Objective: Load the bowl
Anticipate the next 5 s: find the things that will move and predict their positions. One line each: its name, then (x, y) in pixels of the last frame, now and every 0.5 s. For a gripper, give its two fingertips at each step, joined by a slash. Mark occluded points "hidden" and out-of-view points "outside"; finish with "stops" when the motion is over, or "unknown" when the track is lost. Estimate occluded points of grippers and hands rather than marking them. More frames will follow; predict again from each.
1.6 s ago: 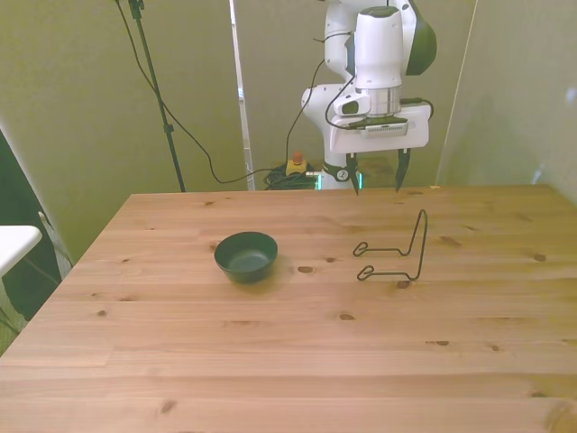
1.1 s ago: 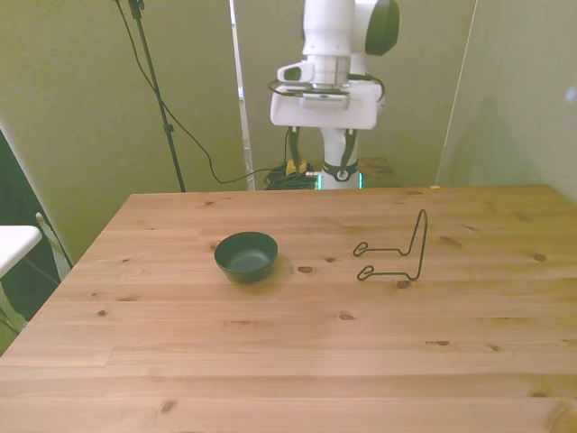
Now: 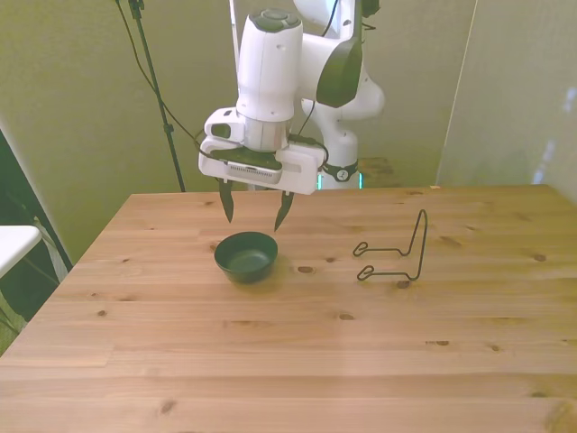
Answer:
dark green bowl: (246, 257) (246, 257) (246, 257) (246, 257) (246, 257) (245, 257) (242, 259) (270, 226) (319, 170) (351, 185) (381, 209)
gripper: (235, 218)/(276, 227) (258, 237)/(298, 242) (266, 248)/(307, 253) (263, 262)/(304, 267) (271, 256)/(305, 262) (266, 254)/(284, 259) (269, 258)/(271, 259) (316, 201)/(316, 201) (339, 141)/(339, 141) (372, 146)/(372, 146) (397, 175)/(397, 175)

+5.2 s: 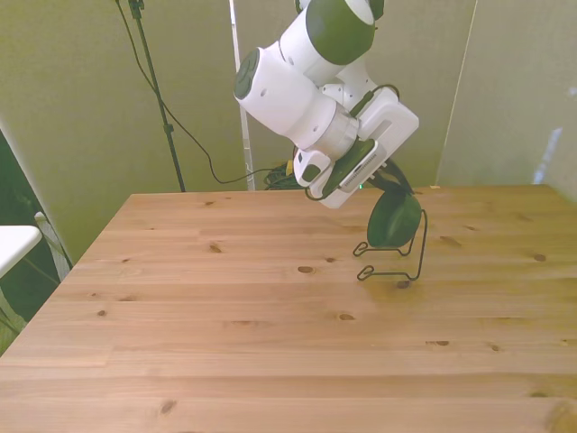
dark green bowl: (394, 218) (393, 225) (392, 232) (391, 237) (393, 237) stops
gripper: (409, 190)/(409, 190) (410, 199)/(410, 199) (410, 207)/(410, 207) (409, 213)/(409, 213) (413, 215)/(413, 215) (415, 216)/(415, 216) (408, 218)/(408, 218) (403, 216)/(403, 216) (399, 220)/(406, 215) (389, 213)/(413, 200) (342, 175)/(386, 169)

